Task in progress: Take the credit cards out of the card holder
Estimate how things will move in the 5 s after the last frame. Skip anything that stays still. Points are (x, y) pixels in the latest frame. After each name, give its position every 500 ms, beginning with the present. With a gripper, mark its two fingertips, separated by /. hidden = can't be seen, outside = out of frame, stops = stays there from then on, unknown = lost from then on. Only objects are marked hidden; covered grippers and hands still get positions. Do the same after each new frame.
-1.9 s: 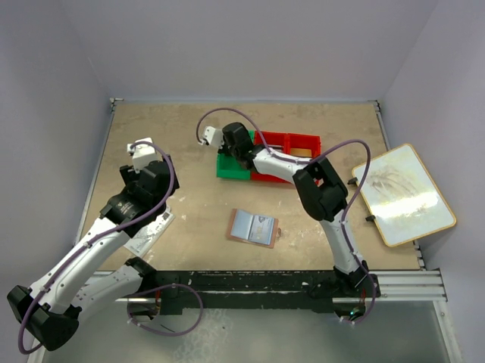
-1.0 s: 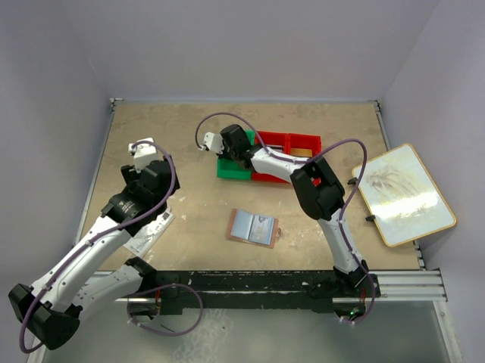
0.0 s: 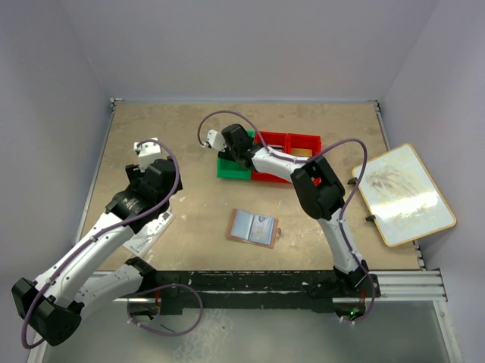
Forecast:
brown card holder with blue sleeves: (253, 228) (253, 228) (253, 228) (253, 228) (253, 228) (254, 226) (251, 218) (250, 220) (251, 222) (252, 224) (253, 225)
silver credit card: (261, 229) (261, 229) (261, 229) (261, 229) (261, 229) (262, 227) (258, 212) (253, 212) (248, 216) (244, 219) (245, 220)
robot's left gripper: (146, 181)/(171, 175) (147, 181)/(172, 176) (147, 181)/(172, 176) (168, 183)/(191, 182) (217, 190)/(234, 191) (237, 197)/(252, 202) (232, 211)/(244, 215) (230, 225)/(241, 228) (249, 241)/(260, 246) (256, 252)/(268, 258) (217, 229)/(238, 233)
robot's right gripper: (241, 152)/(245, 140) (239, 153)/(244, 140) (243, 135)/(262, 119) (257, 184)/(276, 179) (241, 246)/(251, 239) (247, 248)/(260, 247) (257, 221)/(270, 224) (256, 213)/(272, 217) (243, 207)/(258, 206) (247, 204)/(263, 202) (253, 213)/(266, 215)

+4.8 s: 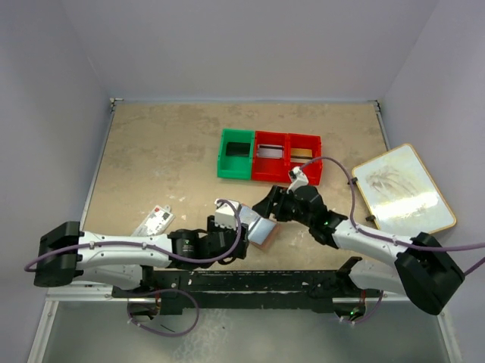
robot's left gripper: (228, 236)/(248, 241) (207, 214)/(232, 216) (215, 199)/(236, 200) (206, 195)/(228, 196) (218, 198)/(234, 200) (235, 212)/(246, 216) (238, 222)/(242, 223) (237, 221)/(240, 222) stops
robot's right gripper: (253, 207)/(267, 209) (249, 209)/(259, 212) (249, 215)/(257, 218) (238, 216)/(246, 218) (241, 216)/(247, 218) (250, 227)/(256, 230) (251, 227)/(253, 229) (251, 228)/(251, 228) (253, 228)/(254, 229) stops

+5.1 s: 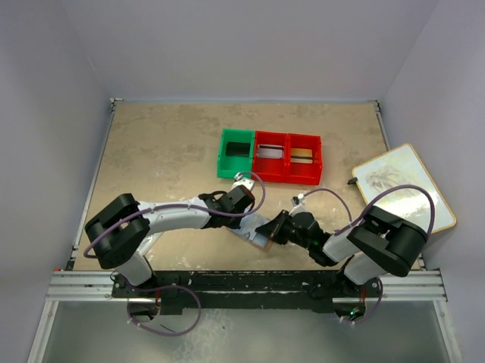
silver credit card: (251, 225) (253, 225) (254, 225) (254, 225) (254, 225) (256, 226) (257, 226) (258, 227) (258, 227) (259, 226) (266, 220)
robot's left gripper: (233, 220)/(236, 221) (246, 214)/(251, 215) (242, 219)/(244, 220) (240, 220)/(242, 220) (240, 220)/(242, 220) (240, 220)/(241, 220) (252, 218)/(257, 220) (247, 225)/(251, 226) (247, 225)/(250, 226) (247, 225)/(249, 226) (242, 223)/(245, 224)

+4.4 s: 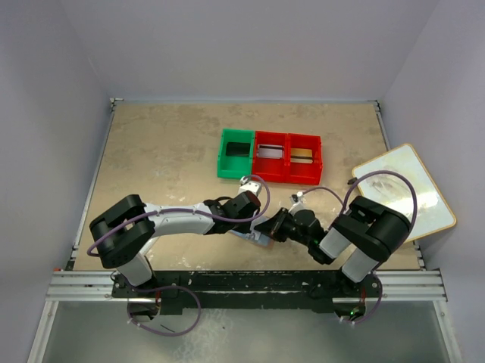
silver credit card: (258, 227) (265, 221) (269, 217) hidden hidden hidden hidden hidden hidden hidden hidden
robot's left gripper: (247, 225)/(249, 226) (242, 223)/(245, 224) (238, 214)/(245, 216) (202, 189)/(225, 192) (149, 177)/(174, 172) (140, 178)/(166, 172) stops
robot's right gripper: (255, 227)/(255, 227) (261, 225)/(261, 225) (279, 211)/(279, 211) (295, 211)/(295, 211) (285, 184)/(285, 184) (278, 156)/(278, 156) (271, 145)/(271, 145) (271, 149)/(271, 149) (274, 145)/(274, 145) (273, 150)/(274, 146) (273, 154)/(276, 143)

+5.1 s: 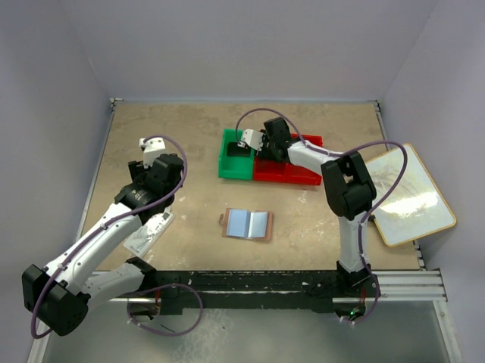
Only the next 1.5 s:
robot's left gripper: (144, 179)/(169, 174) (145, 180)/(170, 175) (145, 179)/(170, 175) (134, 179)/(159, 172)
robot's right gripper: (273, 154)/(276, 143) (272, 154)/(275, 141) (271, 135)/(279, 122) (298, 135)/(319, 130)

